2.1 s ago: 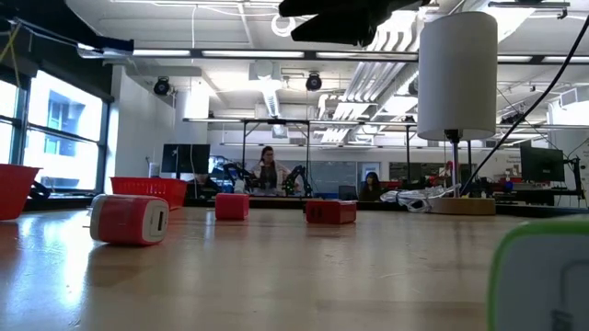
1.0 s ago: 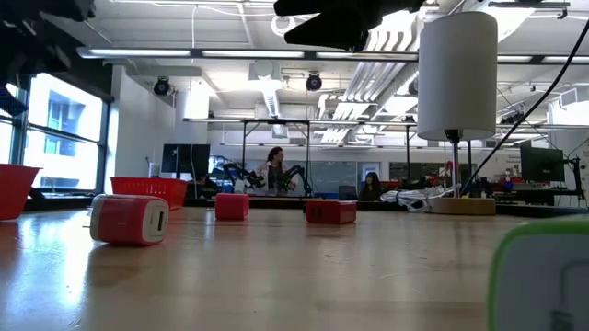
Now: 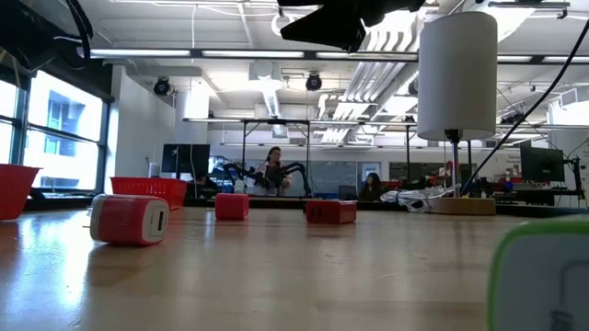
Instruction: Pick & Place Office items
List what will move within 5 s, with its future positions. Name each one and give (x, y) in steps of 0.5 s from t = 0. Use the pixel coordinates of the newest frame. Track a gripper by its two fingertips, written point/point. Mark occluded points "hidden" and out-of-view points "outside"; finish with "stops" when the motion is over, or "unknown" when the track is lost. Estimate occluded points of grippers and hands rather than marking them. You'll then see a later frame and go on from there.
robot's left gripper: outside outside outside outside outside outside outside (77, 118)/(59, 107) (130, 125)/(113, 114) (138, 126)/(117, 113) (165, 127)/(146, 116)
robot's right gripper: (277, 2)/(281, 34) (277, 2)/(281, 34) (279, 6)/(282, 37) (281, 10)/(284, 42) (281, 10)/(284, 41) (281, 10)/(284, 41) (284, 18)/(288, 49) (290, 28)/(293, 58) (292, 30)/(295, 60) (293, 28)/(295, 59) (295, 33)/(298, 64)

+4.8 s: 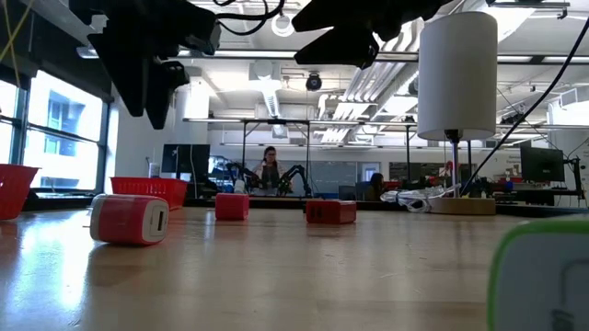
robot's left gripper: (160, 128)/(140, 116) (173, 126)/(154, 114) (182, 125)/(165, 111) (181, 124)/(164, 111) (181, 124)/(164, 111) (183, 124)/(167, 110) (184, 124)/(168, 110) (185, 123)/(169, 109) (187, 123)/(171, 109) stops
robot's right gripper: (293, 28)/(295, 59) (306, 48)/(309, 87) (349, 149)/(355, 159) (384, 213)/(393, 204) (389, 234)/(398, 217) (389, 243)/(402, 233) (391, 241)/(404, 233) (375, 244)/(392, 234) (361, 242)/(379, 234) (346, 241)/(364, 233) (343, 241)/(360, 233)

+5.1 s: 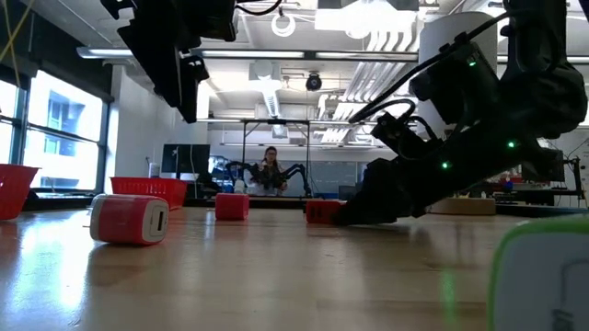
red cube wall charger: (331, 211) (324, 211) (319, 211) (319, 202) (316, 165) (314, 127) (313, 98) (311, 91) (310, 85) stops
robot's left gripper: (192, 121)/(177, 107) (194, 121)/(179, 106) (194, 121)/(179, 106) (196, 121)/(181, 109) (216, 103)/(193, 101) (253, 64)/(228, 76) (301, 58)/(281, 94) (308, 63)/(285, 98) (320, 61)/(300, 94) (320, 62)/(301, 93) (317, 68)/(304, 88)
robot's right gripper: (340, 241)/(357, 233) (321, 234)/(337, 227) (322, 234)/(335, 228) (321, 230)/(333, 224) (313, 161)/(324, 168) (312, 111)/(321, 128) (310, 98)/(316, 120) (309, 89)/(314, 115) (309, 83)/(313, 110) stops

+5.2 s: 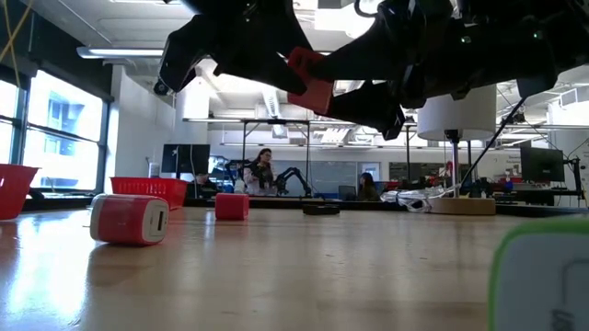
red cube wall charger: (310, 81) (300, 97) (289, 113) (232, 106) (182, 122) (165, 120) (160, 115) (154, 120) (151, 126) (151, 129) (149, 133)
robot's left gripper: (316, 70)/(305, 87) (316, 71)/(307, 85) (298, 93)/(292, 101) (239, 95)/(231, 95) (184, 116)/(179, 116) (173, 120)/(170, 118) (172, 102)/(173, 99) (159, 114)/(162, 115) (155, 120)/(158, 122) (155, 123)/(160, 126) (153, 126)/(158, 129)
robot's right gripper: (308, 80)/(313, 111) (313, 104)/(318, 130) (323, 143)/(330, 153) (325, 149)/(333, 156) (324, 147)/(333, 155) (326, 152)/(334, 158) (327, 156)/(336, 161) stops

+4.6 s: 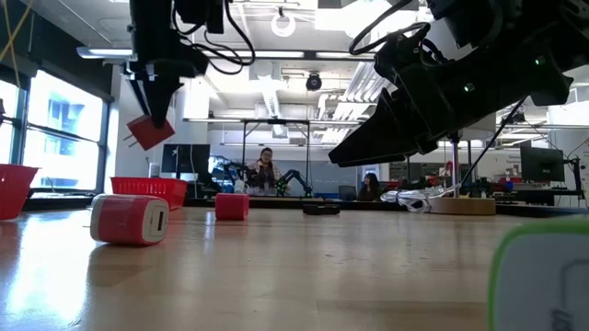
red cube wall charger: (151, 130) (149, 133) (155, 138) (159, 141) (166, 156) (166, 161) (164, 161) (162, 163) (160, 172) (158, 180) hidden
robot's left gripper: (154, 124)/(159, 126) (152, 127)/(158, 130) (156, 131)/(164, 134) (158, 134)/(166, 136) (168, 151)/(177, 153) (161, 155)/(170, 157) (160, 155)/(170, 157) (160, 155)/(170, 157) (157, 167)/(166, 169) (154, 174)/(164, 176) (152, 182)/(162, 185)

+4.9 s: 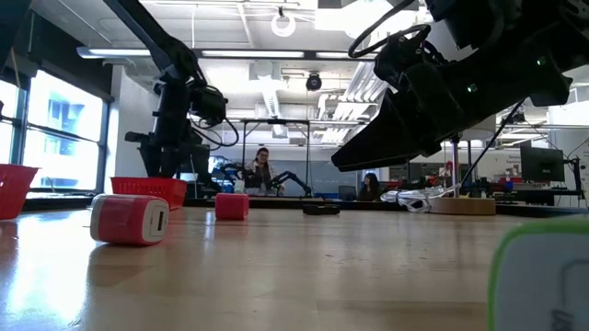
robot's left gripper: (152, 182)/(161, 185) (152, 182)/(162, 185) (154, 183)/(164, 186) (154, 183)/(164, 186) (151, 185)/(160, 188) (150, 185)/(160, 188) (148, 184)/(161, 188) (147, 166)/(160, 170) (156, 125)/(166, 125) (159, 101)/(158, 96) (155, 78)/(144, 67)

